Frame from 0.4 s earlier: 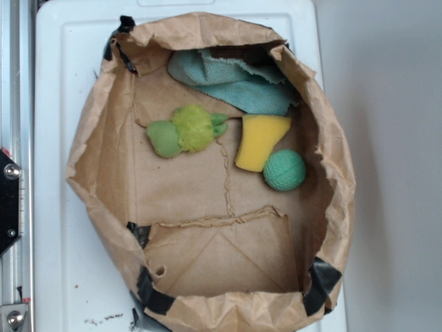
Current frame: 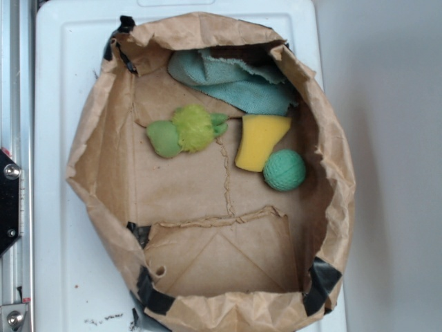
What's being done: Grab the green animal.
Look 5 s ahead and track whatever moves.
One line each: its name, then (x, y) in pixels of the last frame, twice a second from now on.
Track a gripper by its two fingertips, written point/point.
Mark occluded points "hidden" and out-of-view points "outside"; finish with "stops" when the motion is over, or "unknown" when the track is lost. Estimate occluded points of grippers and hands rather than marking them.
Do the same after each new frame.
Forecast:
black robot gripper: outside outside (160, 198)/(181, 90) (187, 196)/(205, 90) (190, 195)/(200, 92) (183, 195)/(185, 95) (175, 194)/(169, 97) (198, 191)/(190, 96) (207, 194)/(214, 104) (192, 194)/(204, 111) (190, 209)/(202, 111)

